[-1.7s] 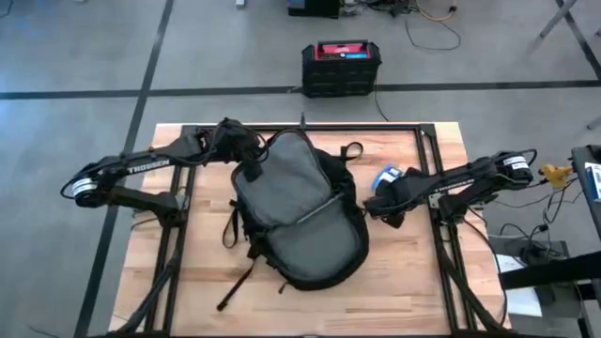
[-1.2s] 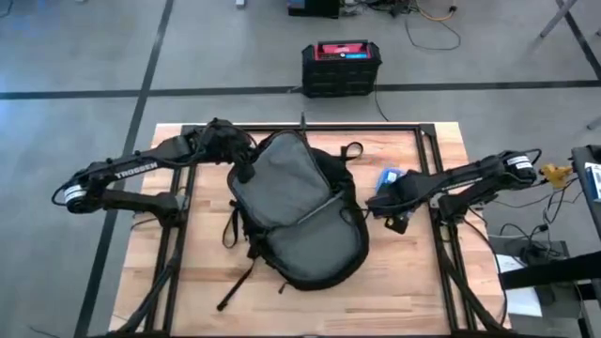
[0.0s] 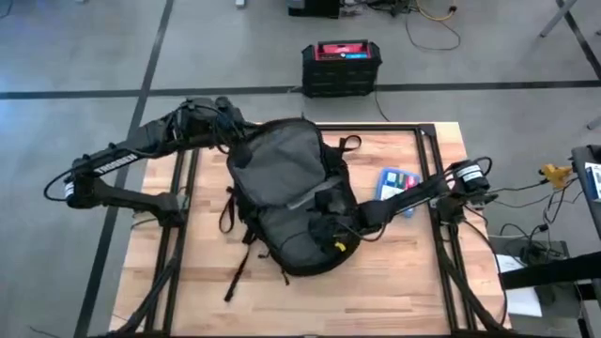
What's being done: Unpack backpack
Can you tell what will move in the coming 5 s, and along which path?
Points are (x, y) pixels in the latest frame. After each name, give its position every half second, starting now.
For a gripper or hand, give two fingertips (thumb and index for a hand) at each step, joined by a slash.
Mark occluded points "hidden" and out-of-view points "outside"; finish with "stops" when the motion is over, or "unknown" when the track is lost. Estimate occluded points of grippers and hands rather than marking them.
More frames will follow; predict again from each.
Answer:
black backpack with gray lining: (294, 196) (291, 197) (292, 206) (294, 206) (294, 204) (293, 201) (293, 200) (296, 199) (297, 196) (301, 191) (301, 186)
left gripper: (250, 134)/(254, 139) (260, 139)/(264, 144) (260, 145)/(262, 154) (254, 139)/(249, 161) (268, 165)/(267, 183) (282, 190)/(286, 205) (289, 204)/(294, 214) (294, 202)/(296, 207) (295, 193)/(297, 198) (294, 186)/(296, 191) (290, 197)/(293, 201)

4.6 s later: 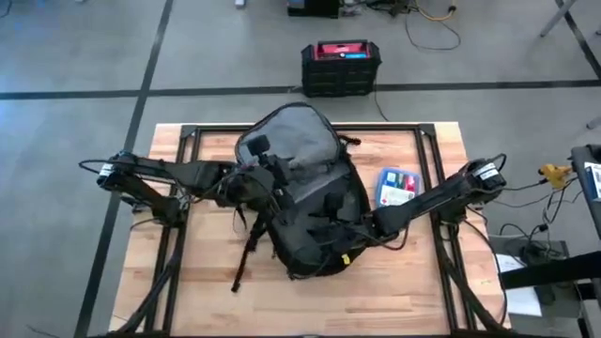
black backpack with gray lining: (302, 190) (300, 185) (297, 177) (299, 191) (301, 194) (302, 193) (304, 197) (305, 198) (306, 203) (305, 207) (303, 206)
left gripper: (294, 185)/(296, 190) (289, 200)/(292, 204) (290, 201)/(293, 205) (293, 188)/(295, 192) (300, 184)/(301, 189) (305, 185)/(307, 190) (307, 186)/(309, 190) (307, 185)/(309, 190) (308, 186)/(310, 191) (305, 184)/(306, 189) (300, 183)/(301, 187)
right gripper: (310, 207)/(328, 196) (309, 210)/(327, 198) (306, 207)/(324, 195) (309, 209)/(326, 197) (308, 210)/(325, 198) (306, 206)/(321, 195) (306, 205)/(320, 195) (307, 207)/(319, 198) (309, 208)/(317, 202) (310, 208)/(316, 204) (313, 214)/(317, 210)

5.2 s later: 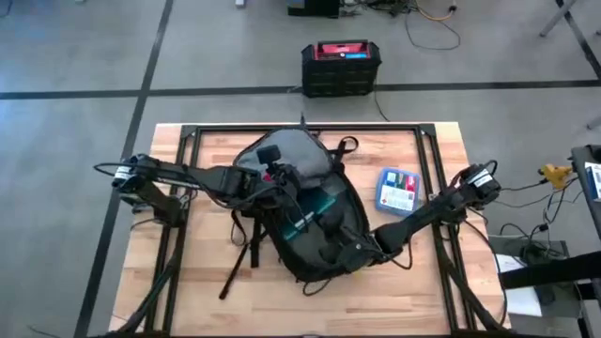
black backpack with gray lining: (301, 205) (294, 201) (286, 197) (279, 192) (279, 192) (279, 192) (279, 192) (283, 194) stops
teal notebook: (306, 213) (325, 204) (343, 195) (362, 186) (377, 185) (392, 184) (398, 184) stops
left gripper: (298, 182)/(300, 187) (288, 188)/(290, 192) (279, 193)/(281, 198) (269, 199)/(271, 204) (269, 200)/(271, 205) (269, 201)/(271, 205) (269, 201)/(271, 206) (273, 202)/(274, 206) stops
right gripper: (314, 217)/(318, 213) (334, 207)/(338, 204) (354, 198)/(358, 194) (374, 189)/(377, 185) (383, 190)/(387, 186) (392, 191)/(396, 187) (390, 193)/(401, 187) (359, 201)/(376, 195) (326, 209)/(342, 201) (307, 205)/(322, 194) (294, 194)/(310, 183)

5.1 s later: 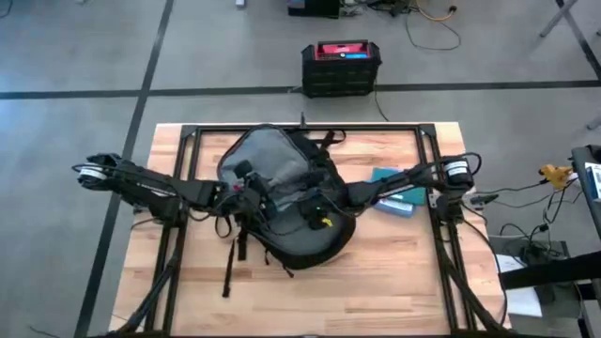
black backpack with gray lining: (286, 195) (286, 193) (286, 193) (287, 195) (289, 201) (290, 203) (288, 206) (276, 199) (267, 196) stops
translucent blue-edged zipper pouch: hidden hidden hidden (291, 185) (295, 190) (299, 198) (309, 218) (311, 208) stops
left gripper: (276, 202)/(278, 207) (276, 202)/(278, 207) (276, 202)/(278, 207) (276, 202)/(278, 207) (276, 202)/(278, 207) (275, 202)/(277, 207) (273, 202)/(275, 207) (265, 201)/(267, 206) (259, 199)/(261, 204) stops
right gripper: (292, 192)/(308, 181) (289, 187)/(305, 177) (290, 187)/(304, 177) (295, 184)/(300, 180) (298, 194)/(302, 191) (300, 206)/(304, 203) (311, 231)/(315, 228) (336, 211)/(339, 209) (345, 210)/(354, 202) (325, 229)/(339, 217) (318, 229)/(331, 219)
human hand: outside outside (537, 51)/(538, 61) (466, 33)/(469, 41) (412, 8)/(415, 13) outside outside outside outside outside outside

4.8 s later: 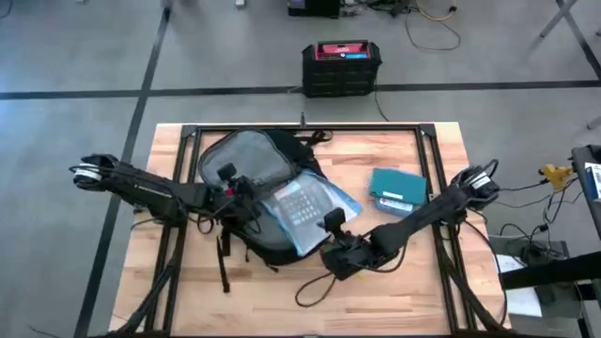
black backpack with gray lining: (267, 196) (265, 197) (264, 197) (262, 197) (263, 196) (259, 198) (250, 200) (247, 200) stops
translucent blue-edged zipper pouch: (310, 210) (313, 209) (316, 208) (329, 200) (357, 186) (379, 180) (368, 181) (360, 175) (351, 168) (352, 171) (354, 174)
left gripper: (260, 199)/(262, 204) (259, 200)/(261, 205) (258, 201)/(260, 205) (257, 195)/(259, 203) (273, 193)/(275, 207) (288, 208)/(287, 229) (278, 219)/(272, 242) (283, 215)/(281, 237) (288, 210)/(289, 232) (303, 202)/(305, 226) (318, 194)/(321, 219)
right gripper: (315, 231)/(330, 220) (324, 225)/(334, 217) (333, 219)/(338, 215) (348, 201)/(351, 198) (370, 173)/(373, 171) (382, 159)/(384, 156) (375, 161)/(377, 158) (369, 153)/(372, 151) (364, 146)/(367, 143) stops

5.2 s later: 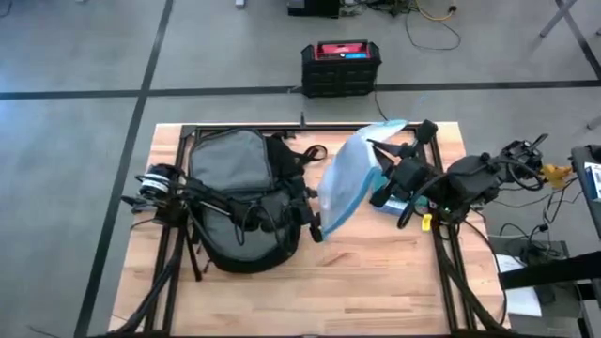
translucent blue-edged zipper pouch: (354, 175) (362, 168) (372, 149) (368, 146) (363, 143) (353, 169) (342, 202) (344, 209) (350, 214) (347, 223) (343, 225)
left gripper: (324, 191)/(327, 217) (331, 195)/(329, 210) (333, 190)/(338, 207) (327, 188)/(331, 199) (321, 186)/(324, 191) (306, 195)/(307, 199) (289, 207)/(289, 211) (288, 209)/(288, 214) (307, 214)/(307, 223) (308, 224)/(307, 231) (301, 229)/(300, 234)
right gripper: (368, 143)/(369, 139) (372, 136)/(373, 132) (376, 118)/(377, 115) (371, 116)/(373, 112) (366, 113)/(369, 109) (366, 137)/(369, 134) (367, 168)/(371, 166) (374, 187)/(379, 197) (355, 192)/(362, 212) (329, 210)/(336, 230) (324, 219)/(329, 235)

